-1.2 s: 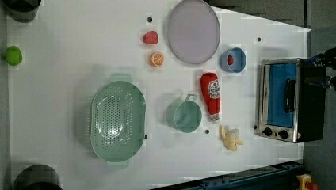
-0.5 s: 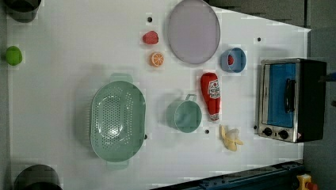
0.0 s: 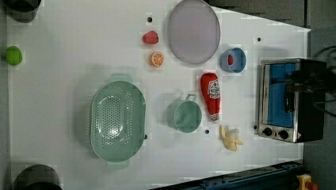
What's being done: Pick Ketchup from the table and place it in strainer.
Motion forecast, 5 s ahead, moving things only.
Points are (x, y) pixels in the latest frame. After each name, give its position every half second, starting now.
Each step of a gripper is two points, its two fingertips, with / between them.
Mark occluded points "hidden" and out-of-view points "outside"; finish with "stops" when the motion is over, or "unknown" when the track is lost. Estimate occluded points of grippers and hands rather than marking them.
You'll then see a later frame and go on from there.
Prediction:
red ketchup bottle: (212, 95) (212, 95) (212, 95) (211, 95) (211, 94) (221, 92) (248, 92) (243, 94) (191, 105) (139, 116) (117, 121)
black two-finger gripper: (271, 80)/(287, 86) (238, 90)/(254, 90) (221, 93)/(236, 94) (208, 99)/(220, 99) (200, 104)/(207, 104) (211, 103)/(218, 103) (236, 103)/(245, 104) (228, 103)/(239, 104) (179, 111)/(190, 112) (130, 119)/(140, 119) (145, 116)/(155, 121)

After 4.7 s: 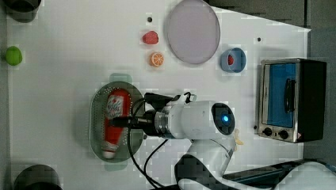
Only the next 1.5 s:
black two-finger gripper: (109, 122)/(119, 122) (173, 111)/(184, 121) (238, 100)/(249, 119) (302, 89)/(313, 117)

